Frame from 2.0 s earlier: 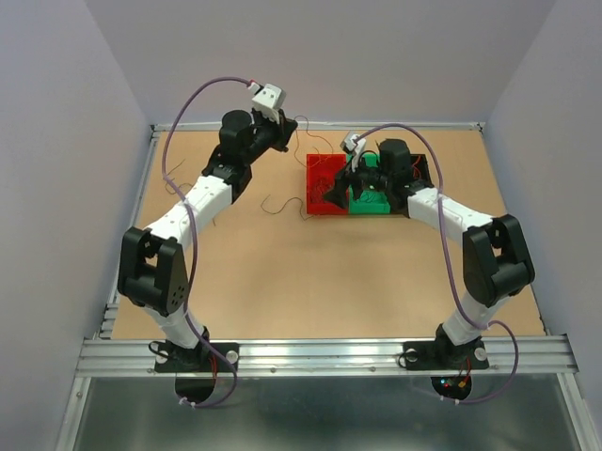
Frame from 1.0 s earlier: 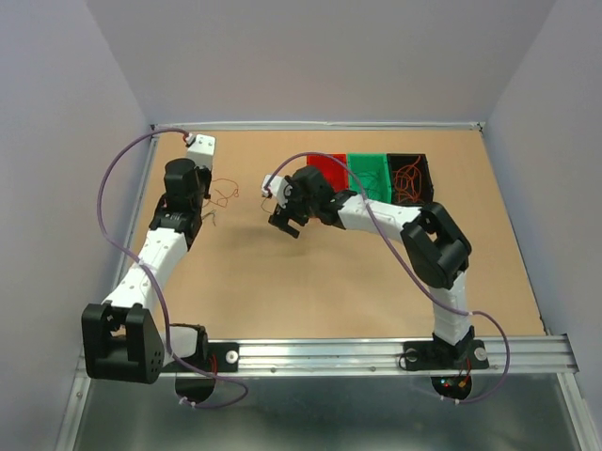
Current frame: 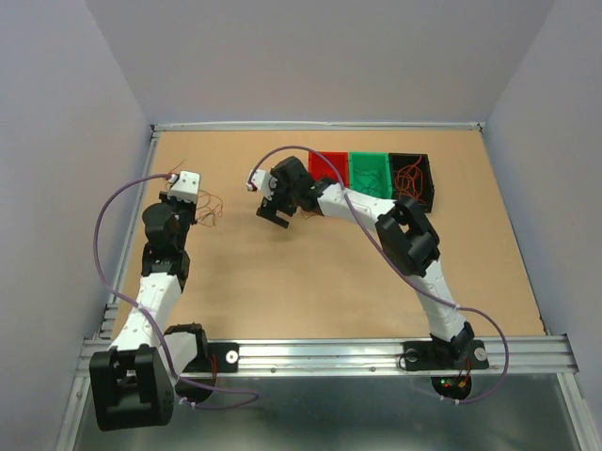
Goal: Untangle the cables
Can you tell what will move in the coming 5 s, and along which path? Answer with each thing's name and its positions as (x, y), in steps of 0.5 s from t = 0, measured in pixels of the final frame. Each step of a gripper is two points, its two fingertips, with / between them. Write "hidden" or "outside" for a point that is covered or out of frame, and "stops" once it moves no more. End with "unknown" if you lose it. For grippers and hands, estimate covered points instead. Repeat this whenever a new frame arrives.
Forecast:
thin orange cable: (209, 209) (213, 209) (218, 210) (225, 214) stops
thin dark brown cable: (286, 207) (291, 211) (290, 211) (304, 186) (304, 188) (303, 190) (304, 189) (310, 182) (332, 172) stops
robot's left gripper: (185, 191)/(185, 191) (191, 191)/(191, 191) (194, 191)/(194, 191) (205, 195)/(205, 195) (207, 198)/(207, 198) stops
robot's right gripper: (272, 220)/(280, 194) (274, 227)/(278, 212) (280, 225)/(280, 225) (297, 174)/(297, 174) (327, 179)/(327, 179) (315, 186)/(326, 167) (310, 200)/(314, 190) (312, 189)/(312, 189) (329, 161)/(329, 161) (325, 184)/(325, 184) (324, 191)/(331, 185)

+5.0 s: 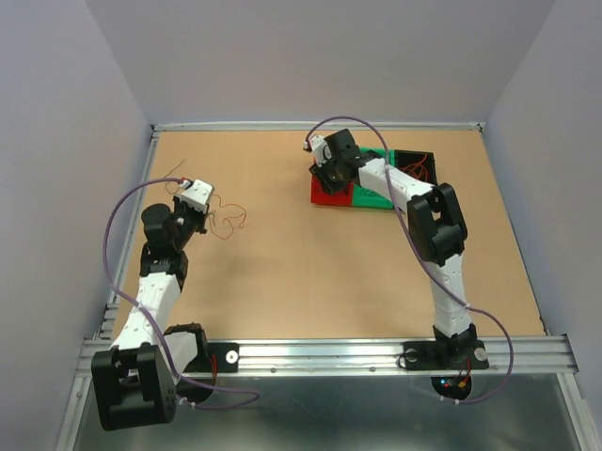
thin orange cable: (227, 217) (272, 194) (319, 225) (324, 217) (352, 195) (391, 183) (411, 182) stops
thin black cable: (189, 194) (189, 194) (189, 194) (189, 194) (189, 194) (189, 194) (189, 194) (189, 194) (213, 204) (252, 221) (291, 238)
robot's left gripper: (207, 200)/(207, 200) (255, 171)/(255, 171) (315, 196)/(315, 196) (317, 187)/(317, 187) (292, 169)/(317, 187) (211, 155)/(246, 163) (197, 174)/(229, 182) (183, 189)/(213, 196) (190, 199)/(219, 206) (219, 210)/(221, 210) (302, 243)/(305, 250)
robot's right gripper: (323, 191)/(331, 184) (315, 193)/(331, 169) (309, 216)/(316, 189) (302, 219)/(306, 198) (311, 197)/(311, 197) (403, 154)/(403, 154) (410, 170)/(412, 170) (410, 152)/(437, 149) (405, 146)/(434, 143) (400, 149)/(428, 144) (362, 172)/(383, 156)

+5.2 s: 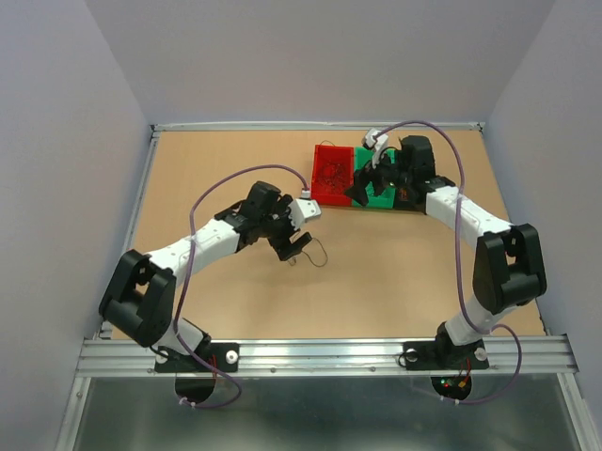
thin black cable: (307, 245) (305, 245) (305, 245) (305, 245) (305, 246) (305, 247) (305, 247) hidden (307, 228) (314, 225) (320, 222)
robot's left gripper: (290, 227)/(301, 252) (253, 199)/(273, 220) (255, 202)/(274, 223) (249, 201)/(269, 221) (224, 186)/(247, 202) (226, 186)/(249, 202) stops
robot's right gripper: (344, 192)/(359, 171) (325, 232)/(333, 209) (299, 236)/(307, 211) (294, 235)/(295, 232) (292, 238)/(293, 229) (291, 256)/(295, 229) (287, 278)/(290, 248) (294, 262)/(297, 243) (293, 248)/(302, 220) (296, 233)/(307, 207) (304, 219)/(305, 217)

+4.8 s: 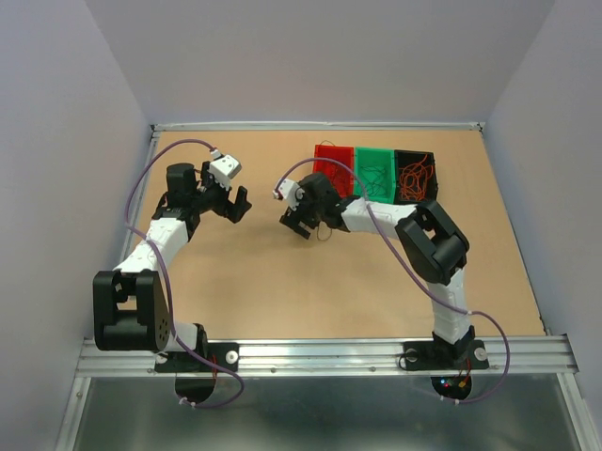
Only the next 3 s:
thin black cable: (319, 223) (321, 222) (342, 176) (371, 176) (379, 180) stops
robot's left gripper: (229, 188)/(251, 205) (230, 189)/(251, 206) (230, 190)/(252, 207) (231, 190)/(252, 207) (230, 190)/(252, 208) (227, 189)/(250, 208) (203, 178)/(234, 194)
robot's right gripper: (297, 227)/(308, 206) (304, 224)/(304, 224) (336, 171)/(336, 171) (369, 170)/(369, 170) (380, 174)/(380, 174) (370, 182)/(384, 176) (385, 146)/(417, 131)

